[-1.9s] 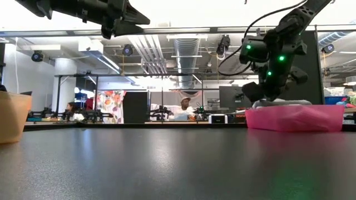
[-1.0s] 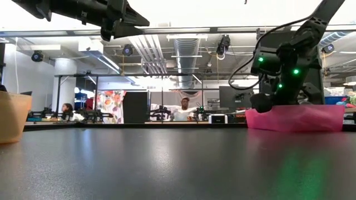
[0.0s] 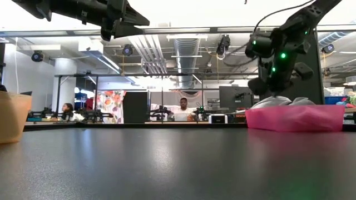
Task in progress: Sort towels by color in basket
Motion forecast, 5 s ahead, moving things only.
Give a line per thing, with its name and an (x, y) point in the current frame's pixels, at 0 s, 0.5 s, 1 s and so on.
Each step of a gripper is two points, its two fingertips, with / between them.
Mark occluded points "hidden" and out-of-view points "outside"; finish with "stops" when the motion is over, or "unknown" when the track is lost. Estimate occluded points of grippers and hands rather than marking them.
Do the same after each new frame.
black towel with tag: hidden hidden hidden hidden hidden hidden hidden (345, 53) (309, 76) (263, 52) (254, 31)
left gripper: (149, 23)/(143, 31) (151, 17)/(147, 29) (153, 10)/(151, 26) (156, 5)/(155, 22) (162, 2)/(161, 12) (167, 0)/(167, 2) (181, 0)/(181, 0) (184, 0)/(184, 0) (187, 0)/(186, 1) (185, 0)/(184, 0) outside
right gripper: (272, 98)/(276, 98) (263, 85)/(267, 86) (255, 73)/(258, 75) (248, 63)/(251, 65) outside outside outside outside outside outside outside

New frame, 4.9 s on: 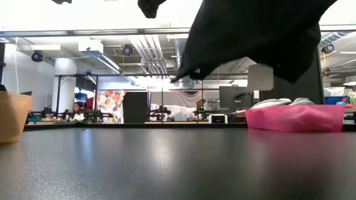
black towel with tag: (259, 29) (234, 39) (270, 34) (259, 28) (248, 23) (233, 28) (218, 32) (194, 43) (196, 53) (206, 44) (199, 36)

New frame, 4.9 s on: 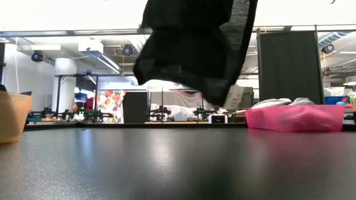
black towel with tag: (196, 38) (212, 30) (219, 22) (214, 12) (206, 9) (200, 4) (136, 14) (72, 24) (8, 33) (9, 47) (11, 60)

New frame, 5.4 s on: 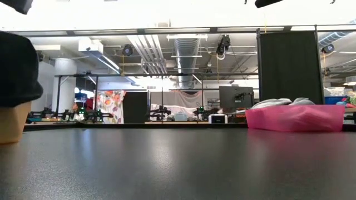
black towel with tag: (12, 71) (9, 72) (6, 72) (4, 72) (4, 77) (3, 84) (2, 89) hidden hidden hidden hidden

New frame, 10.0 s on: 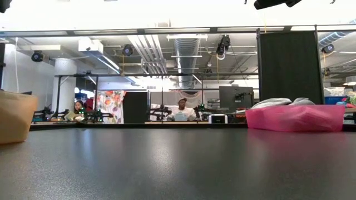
left gripper: outside outside outside outside outside outside outside outside outside (111, 6)/(110, 9) (94, 9)/(93, 12)
right gripper: outside outside outside outside outside outside outside outside outside (259, 0)/(260, 0) (271, 0)/(271, 3)

